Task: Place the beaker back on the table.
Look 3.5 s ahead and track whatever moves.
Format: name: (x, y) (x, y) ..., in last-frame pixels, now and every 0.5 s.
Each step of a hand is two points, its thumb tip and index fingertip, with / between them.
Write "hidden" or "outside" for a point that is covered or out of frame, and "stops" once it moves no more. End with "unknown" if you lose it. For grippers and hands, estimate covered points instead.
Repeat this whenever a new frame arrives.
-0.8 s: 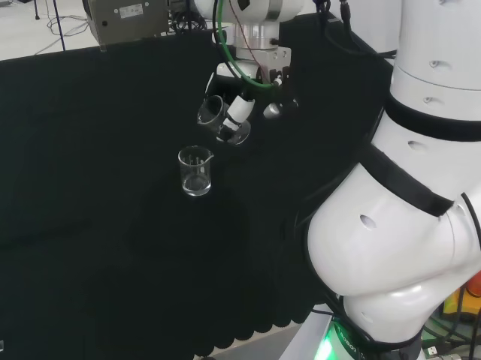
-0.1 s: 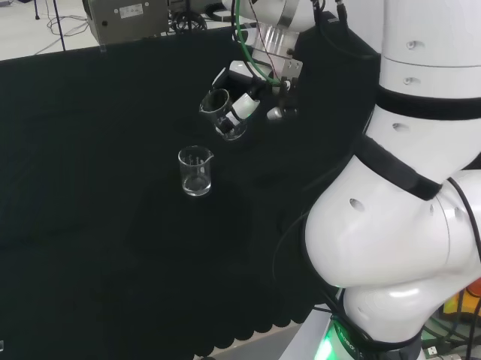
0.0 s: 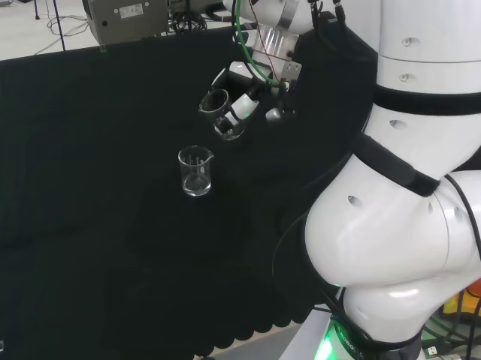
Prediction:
clear glass beaker: (222, 115) (210, 118) (201, 121) (201, 124) stops
white and black robot hand: (218, 130)/(207, 101) (208, 132)/(198, 105) (199, 134)/(191, 108) (198, 136)/(190, 113) (196, 138)/(189, 117) (197, 137)/(185, 105) (199, 132)/(187, 90) (203, 123)/(190, 79)

